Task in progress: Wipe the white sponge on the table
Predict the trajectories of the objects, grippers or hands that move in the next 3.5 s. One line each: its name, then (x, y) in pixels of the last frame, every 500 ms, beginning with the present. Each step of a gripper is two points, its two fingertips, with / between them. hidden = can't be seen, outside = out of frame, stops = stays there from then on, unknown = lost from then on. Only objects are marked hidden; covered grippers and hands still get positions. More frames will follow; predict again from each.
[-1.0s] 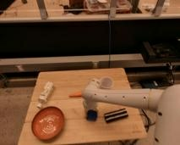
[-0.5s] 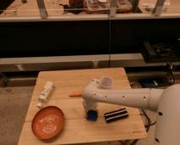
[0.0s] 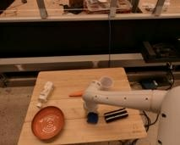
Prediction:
white sponge with blue pad: (93, 118) (93, 120) (94, 124) (96, 116) (95, 113) (94, 110) (93, 107) (95, 106)
robot's right gripper: (89, 113)/(88, 113) (89, 115)/(87, 115) (90, 118)/(89, 119) (92, 111)/(91, 111) (91, 105)/(90, 105) (88, 104)/(87, 104) (88, 103)/(87, 103) (91, 103)/(90, 103)

